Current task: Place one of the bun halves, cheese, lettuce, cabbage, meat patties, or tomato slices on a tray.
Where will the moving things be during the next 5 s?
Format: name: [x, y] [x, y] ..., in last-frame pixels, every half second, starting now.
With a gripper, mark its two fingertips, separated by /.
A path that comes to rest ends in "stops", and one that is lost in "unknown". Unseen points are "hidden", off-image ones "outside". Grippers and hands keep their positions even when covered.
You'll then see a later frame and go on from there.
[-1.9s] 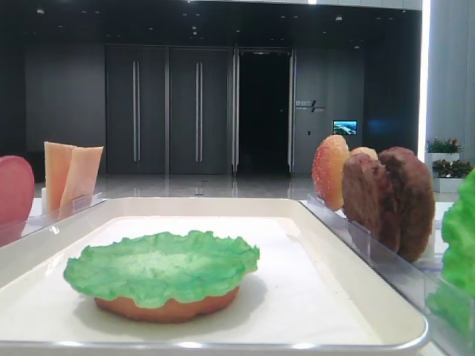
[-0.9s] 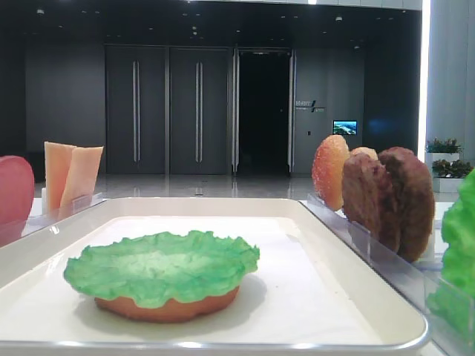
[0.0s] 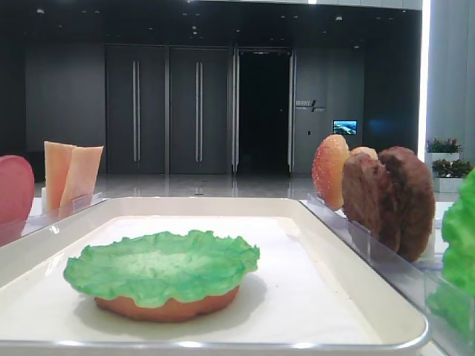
red tomato slice: [7, 201] [7, 201] [7, 201] [7, 201] [7, 201] [7, 201] [7, 201] [7, 201] [10, 205] [10, 202] [12, 172]
black robot gripper: outside outside outside [16, 92]/[0, 96] [52, 101]/[0, 106] [74, 125]/[4, 130] [79, 155]/[6, 158] [77, 187]/[4, 186] [47, 195]/[6, 190] [19, 190]/[2, 186] [15, 154]/[1, 152]

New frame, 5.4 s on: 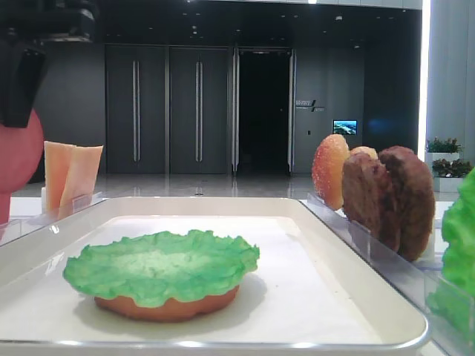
red tomato slice: [13, 148] [20, 140] [91, 155] [165, 154] [183, 174] [198, 198] [198, 210] [193, 225] [177, 250] stops
black robot gripper: [15, 125]/[1, 124] [24, 112]/[7, 114] [100, 130]/[75, 130] [167, 127]/[144, 132] [183, 146]/[161, 152] [197, 169]/[176, 175] [196, 182]/[174, 189] [186, 182]/[147, 199] [165, 170]/[87, 205] [121, 138]/[45, 161] [85, 113]/[18, 125]

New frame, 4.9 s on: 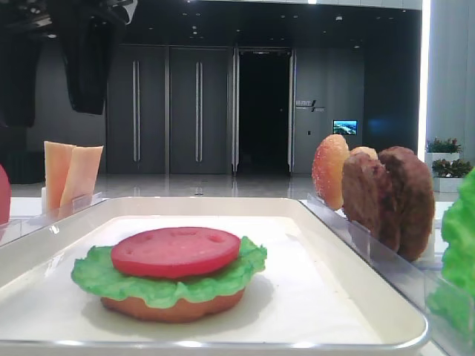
black robot gripper: [89, 112]/[19, 125] [29, 83]/[5, 94] outside outside outside outside outside outside outside outside outside

